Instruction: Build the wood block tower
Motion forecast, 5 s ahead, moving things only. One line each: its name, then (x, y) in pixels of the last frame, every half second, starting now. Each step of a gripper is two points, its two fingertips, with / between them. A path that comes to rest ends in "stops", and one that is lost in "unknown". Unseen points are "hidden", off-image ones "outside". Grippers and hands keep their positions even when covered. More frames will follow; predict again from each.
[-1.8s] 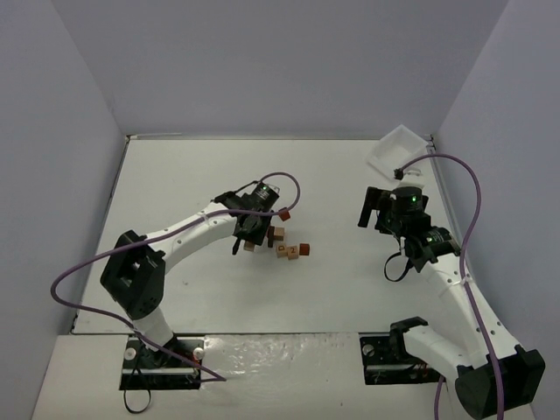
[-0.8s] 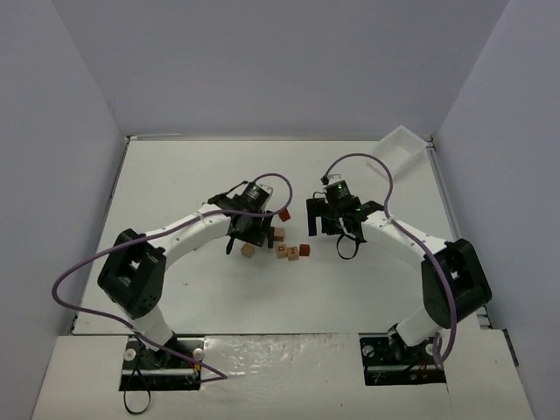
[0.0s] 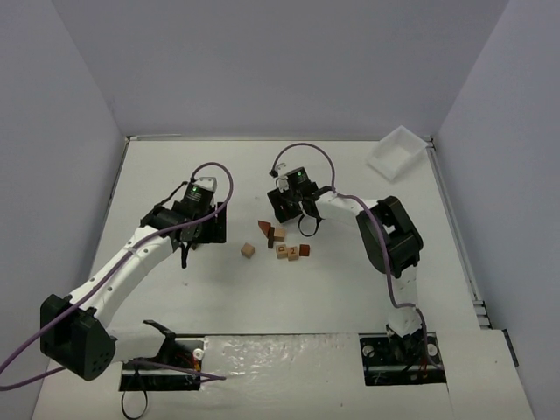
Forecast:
reddish-brown wooden cube: hidden hidden hidden hidden (244, 277) (244, 277) (244, 277) (246, 277) (237, 266) hidden hidden
left gripper: (200, 242)/(221, 242) (196, 239)/(218, 238) (203, 248)/(224, 246) (209, 256)/(231, 255) (216, 265)/(237, 263) (229, 274)/(260, 271) (231, 279)/(265, 275) (236, 278)/(257, 275) (227, 266)/(247, 266) (202, 243)/(218, 249) (184, 235)/(197, 244)
right gripper: (280, 220)/(293, 216) (283, 219)/(296, 216) (288, 222)/(302, 221) (293, 225)/(309, 227) (298, 228)/(315, 232) (339, 228)/(356, 233) (347, 234)/(365, 238) (347, 235)/(365, 239) (347, 237)/(365, 239) (345, 240)/(363, 242) (343, 244)/(362, 245)

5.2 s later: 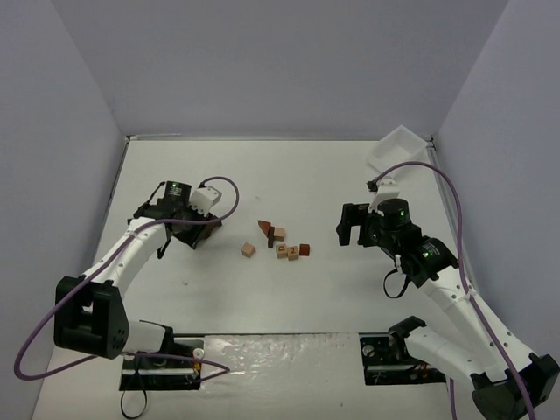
left gripper: (182, 236)/(194, 247) (183, 236)/(194, 246) (184, 235)/(194, 246) (184, 234)/(194, 245) (184, 234)/(194, 245) (184, 234)/(194, 244) (183, 233)/(194, 245) (181, 233)/(194, 246) (180, 233)/(194, 247) (178, 224)/(196, 235) (205, 220)/(225, 230)

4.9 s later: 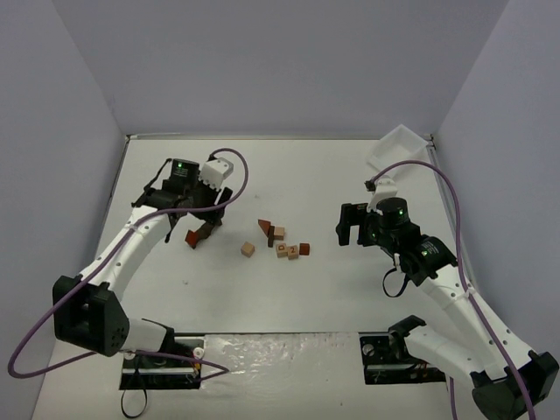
plain light wooden cube: (248, 249) (248, 249) (248, 249) (248, 248) (248, 247) (236, 240) (218, 230) (201, 221) (199, 225) (198, 229) (198, 230)
left gripper: (195, 214)/(214, 224) (234, 237)/(254, 248) (241, 241)/(265, 251) (241, 241)/(261, 249) (241, 241)/(258, 247) (229, 234)/(244, 240) (211, 224)/(225, 230) (193, 215)/(207, 221) (191, 218)/(205, 225) (190, 222)/(204, 228) (190, 223)/(204, 229)

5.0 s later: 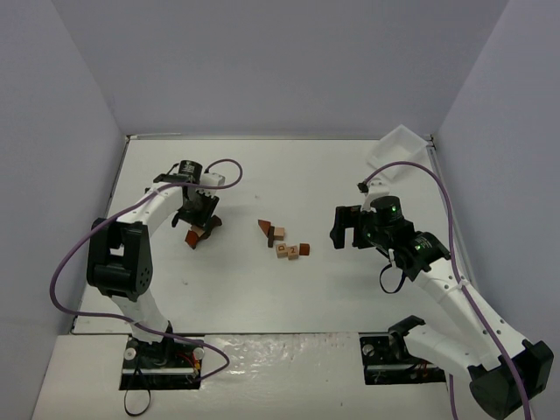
light wooden cube with printed symbol: (281, 250) (281, 250) (281, 250) (281, 250) (281, 250) (281, 250) (282, 250) (276, 254) (270, 255) stops
left gripper: (190, 223)/(204, 229) (190, 223)/(204, 229) (189, 224)/(204, 230) (205, 228)/(224, 233) (232, 234)/(255, 238) (258, 240)/(287, 242) (263, 243)/(291, 244) (260, 249)/(286, 250) (256, 252)/(281, 254) stops

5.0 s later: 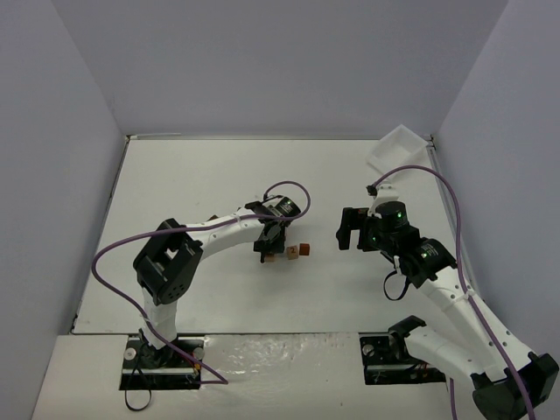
light wooden cube with printed symbol: (270, 255) (260, 229) (218, 214) (208, 215) (208, 219) (207, 222) stops
left gripper: (260, 252)/(279, 253) (253, 228)/(269, 231) (211, 209)/(225, 214) (200, 208)/(213, 214) (200, 212)/(213, 218) (200, 215)/(212, 222) stops

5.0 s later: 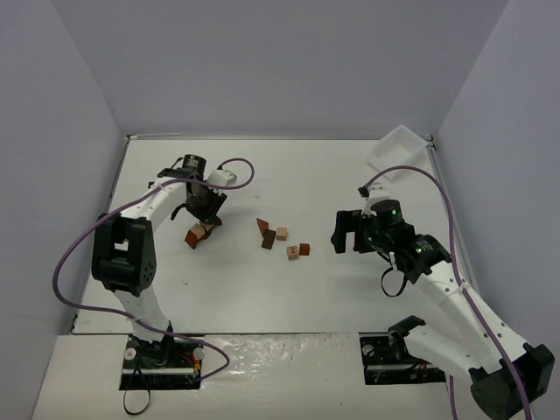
left gripper: (200, 218)/(212, 225) (199, 218)/(211, 225) (199, 218)/(211, 225) (199, 218)/(211, 225) (199, 218)/(211, 225) (197, 219)/(211, 227) (195, 220)/(213, 232) (210, 217)/(231, 222) (210, 220)/(232, 220) (205, 229)/(226, 228) (206, 232)/(227, 231)
right gripper: (339, 253)/(359, 252) (339, 253)/(359, 252) (339, 253)/(359, 252) (339, 253)/(359, 252) (339, 253)/(359, 252) (339, 253)/(359, 252) (339, 253)/(358, 252) (334, 251)/(353, 250) (317, 248)/(334, 247) (298, 248)/(314, 248) (296, 249)/(312, 249)

